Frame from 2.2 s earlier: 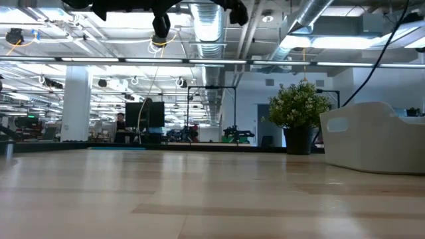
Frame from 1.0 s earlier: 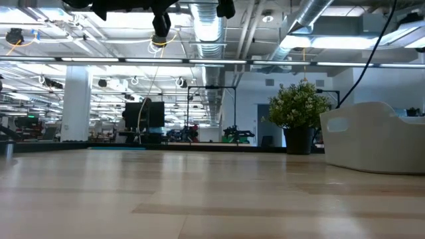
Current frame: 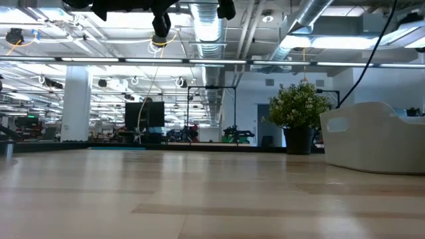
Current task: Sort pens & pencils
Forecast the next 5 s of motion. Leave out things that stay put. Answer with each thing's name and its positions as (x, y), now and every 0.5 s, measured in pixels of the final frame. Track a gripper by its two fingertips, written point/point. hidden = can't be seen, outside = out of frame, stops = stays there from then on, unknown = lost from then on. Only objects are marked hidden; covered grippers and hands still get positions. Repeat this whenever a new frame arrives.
black pen: (160, 16) (161, 15) (161, 15) (181, 19) (253, 30) (330, 40) (386, 66) hidden hidden hidden hidden
robot's left gripper: outside outside outside (174, 13)/(172, 2) (158, 31)/(158, 22) (163, 44)/(164, 36) (162, 50)/(165, 44) (162, 52)/(164, 45) (160, 55)/(163, 48) (157, 58)/(160, 51) (164, 24)/(165, 17)
robot's right gripper: outside outside outside outside (230, 34)/(231, 37) (302, 30)/(302, 35) (358, 65)/(357, 68) (383, 111)/(380, 113) (395, 138)/(391, 139) (388, 142)/(382, 144) (366, 101)/(362, 104)

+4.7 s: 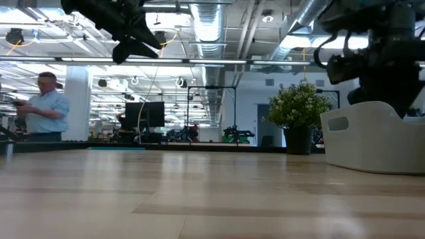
robot's left gripper: (157, 56)/(160, 50) (153, 20)/(154, 14) (101, 27)/(100, 18) (61, 38)/(47, 21) outside outside outside outside outside outside outside
robot's right gripper: (389, 135)/(382, 138) (331, 70)/(329, 74) (282, 41)/(284, 48) (272, 41)/(274, 47) (268, 37)/(270, 44) outside/(246, 5) (247, 11)/(250, 21) stops

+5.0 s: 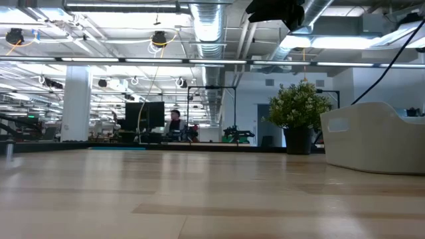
clear pen with black grip: hidden hidden hidden hidden hidden (105, 47) (126, 31) (153, 10) hidden hidden hidden
robot's left gripper: outside outside outside outside outside (54, 68)/(53, 64) (175, 1)/outside outside outside stops
robot's right gripper: (249, 12)/(251, 21) (249, 13)/(251, 21) (249, 13)/(251, 21) (249, 13)/(251, 21) (248, 12)/(251, 21) outside/(245, 7) outside outside outside outside outside

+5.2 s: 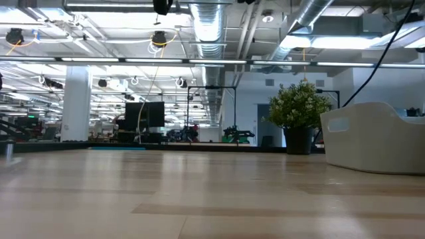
clear pen with black grip: hidden hidden hidden hidden hidden (385, 77) (404, 115) hidden hidden hidden hidden
robot's left gripper: outside outside outside outside outside outside (172, 2)/outside (172, 6)/outside (160, 27)/(163, 18) (157, 34)/(161, 25) (154, 53)/(160, 50)
robot's right gripper: outside outside outside outside (299, 34)/(299, 38) (349, 76)/(346, 80) (385, 127)/(381, 129) (385, 128)/(379, 130) (354, 68)/(348, 75) (294, 8)/(294, 13) (294, 23)/(296, 26)

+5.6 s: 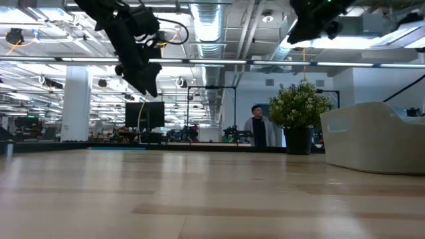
robot's left gripper: (146, 93)/(155, 96) (141, 95)/(149, 99) (124, 103)/(134, 106) (119, 121)/(129, 125) (119, 133)/(127, 138) (113, 142)/(123, 144) (108, 150)/(118, 152) (107, 149)/(117, 151) (108, 150)/(115, 151) (110, 150)/(114, 151) (112, 150)/(114, 151)
robot's right gripper: (289, 41)/(292, 43) (268, 51)/(271, 52) (263, 44)/(266, 46) (261, 42)/(264, 44) stops

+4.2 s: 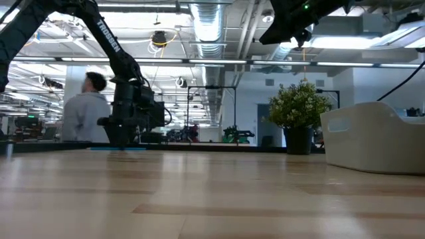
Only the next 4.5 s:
blue pencil: (117, 149) (119, 149) (120, 149) (120, 149) (120, 149) (127, 145) (160, 114) (197, 78) (230, 45) (237, 41)
robot's left gripper: (108, 150)/(114, 151) (111, 150)/(114, 151) (112, 151)/(113, 151) (114, 151)/(114, 151) (115, 151)/(115, 151) (118, 147)/(118, 147) (160, 117)/(160, 116) (197, 75)/(196, 74) (230, 45)/(230, 44) (238, 41)/(238, 40)
robot's right gripper: (260, 40)/(263, 43) (260, 40)/(263, 43) (260, 40)/(263, 43) (260, 40)/(263, 43) (260, 40)/(263, 43) (261, 42)/(264, 45) (261, 43)/(264, 45) (261, 42)/(264, 46) (257, 36)/(263, 46) (253, 26)/(261, 40)

